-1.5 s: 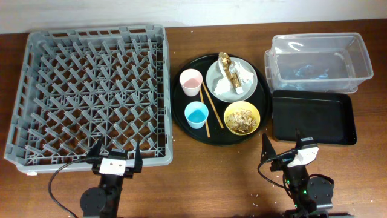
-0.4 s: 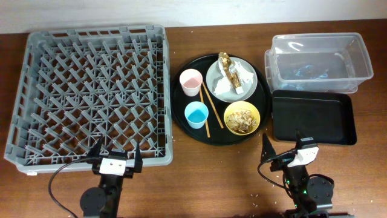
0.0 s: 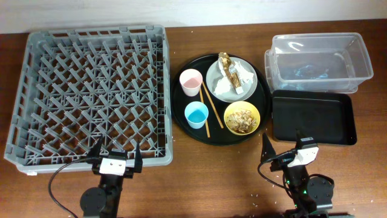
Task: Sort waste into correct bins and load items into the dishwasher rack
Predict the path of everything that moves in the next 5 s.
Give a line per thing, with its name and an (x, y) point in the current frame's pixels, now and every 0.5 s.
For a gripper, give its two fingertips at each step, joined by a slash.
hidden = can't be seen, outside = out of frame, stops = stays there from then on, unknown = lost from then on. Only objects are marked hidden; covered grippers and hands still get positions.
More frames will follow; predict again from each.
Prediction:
gold snack wrapper: (230, 73) (230, 73) (230, 73) (230, 73) (230, 73) (230, 73) (230, 73) (230, 73) (231, 71) (239, 41) (310, 22)
crumpled white napkin: (233, 78) (233, 78) (233, 78) (233, 78) (233, 78) (233, 78) (233, 78) (233, 78) (231, 72) (235, 45) (301, 28)
robot's right gripper: (265, 134)/(294, 129) (262, 134)/(292, 127) (262, 134)/(291, 126) (264, 137)/(295, 125) (259, 114)/(289, 107) (251, 95)/(280, 90) (233, 74)/(261, 66) (219, 71)/(243, 68) (224, 80)/(236, 78) (235, 60)/(235, 60) (309, 43)/(309, 43)

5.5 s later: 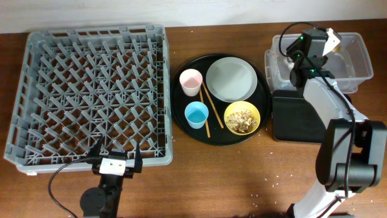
gold snack wrapper: (317, 53) (299, 58) stops
yellow bowl: (242, 118) (242, 118) (242, 118) (242, 118) (242, 118) (242, 119) (253, 122) (266, 125) (286, 117) (287, 114) (293, 110)
food scraps: (241, 121) (241, 121) (241, 121) (241, 121) (241, 121) (242, 122) (253, 125) (266, 129) (288, 124) (293, 124) (297, 125)
robot's right gripper: (301, 41)/(314, 53) (283, 43)/(308, 57) (223, 92)/(244, 93) (219, 113)/(231, 112) (223, 116)/(229, 116) (225, 119)/(226, 119) (229, 118)/(229, 118) (245, 122)/(246, 122) (274, 111)/(274, 111) (286, 114)/(286, 114) (307, 104)/(307, 104)

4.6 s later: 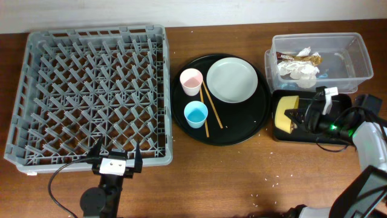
yellow bowl: (286, 114) (295, 109) (303, 104) (308, 103) (306, 105) (290, 100) (252, 106) (240, 114) (243, 115) stops
food scraps: (293, 124) (298, 125) (303, 126) (306, 126) stops
robot's right gripper: (286, 111)/(286, 112) (310, 103)/(310, 103) (311, 102)/(311, 102) (313, 98)/(313, 98) (311, 101)/(311, 101) (296, 93)/(296, 93) (227, 107)/(228, 107) (230, 113)/(230, 113) (226, 116)/(238, 115) (207, 107)/(219, 107) (204, 112)/(205, 112)

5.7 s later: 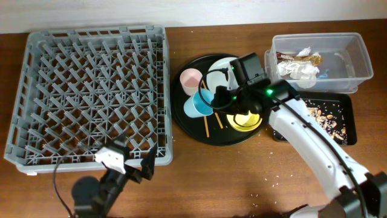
blue cup: (200, 104) (202, 102) (195, 104) (183, 100) (169, 97) (161, 98) (156, 101) (143, 98) (129, 87) (132, 91) (146, 117)
robot's left gripper: (126, 134)/(155, 145) (147, 124)/(168, 128) (167, 108)/(176, 118) (161, 111)/(161, 104) (161, 108)/(159, 99) (160, 107)/(157, 99) (159, 107)/(157, 99) (155, 98)/(154, 98) (130, 87)/(130, 84) (126, 86)/(142, 80) (137, 115)/(156, 113)
robot's right gripper: (213, 104)/(213, 104) (214, 103)/(214, 103) (207, 102)/(207, 102) (197, 94)/(197, 94) (178, 90)/(178, 90) (165, 99)/(165, 99) (165, 102)/(165, 102) (166, 103)/(171, 100) (203, 94)/(211, 96) (207, 101)/(220, 103) (211, 106)/(225, 107)

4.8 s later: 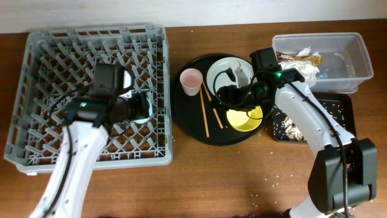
blue cup: (140, 109) (149, 124) (149, 125) stops
pink cup: (191, 82) (191, 82) (191, 82) (191, 82) (193, 82) (197, 81) (201, 81) (199, 75) (174, 74) (166, 76) (169, 74)
robot's left gripper: (128, 109)/(147, 106) (138, 122)/(156, 122) (134, 120)/(159, 119) (134, 94)/(162, 92) (116, 94)/(145, 88) (119, 94)/(147, 88) (129, 94)/(157, 89) (163, 80)/(173, 82) (167, 80)/(173, 82) stops
robot's right gripper: (210, 105)/(224, 106) (211, 107)/(225, 107) (211, 106)/(225, 107) (192, 81)/(205, 82) (197, 84)/(207, 87) (205, 85)/(207, 86) (212, 81)/(213, 82) (207, 75)/(207, 75) (182, 72)/(182, 72) (173, 76)/(173, 76) (173, 75)/(178, 78)

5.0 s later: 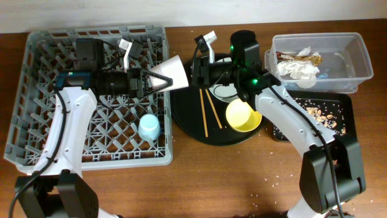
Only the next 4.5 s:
pink cup: (169, 74) (152, 74) (148, 82) (149, 94) (149, 97) (150, 97) (151, 98) (152, 98) (152, 98) hidden
robot's left gripper: (169, 79)/(171, 81) (134, 81)/(150, 80) (134, 93)/(151, 95) (134, 93)/(160, 96) (136, 86)/(160, 87) (146, 96)/(158, 96) (156, 87)/(167, 87) (162, 85)/(177, 86) (181, 86)/(201, 89) (206, 88)/(228, 94)
robot's right gripper: (173, 75)/(178, 78) (214, 83)/(228, 91) (220, 93)/(236, 99) (221, 94)/(238, 100) (222, 95)/(237, 100) (222, 96)/(238, 101) (223, 96)/(239, 100) (224, 96)/(238, 100) (285, 83)/(310, 95) (303, 97)/(329, 114)

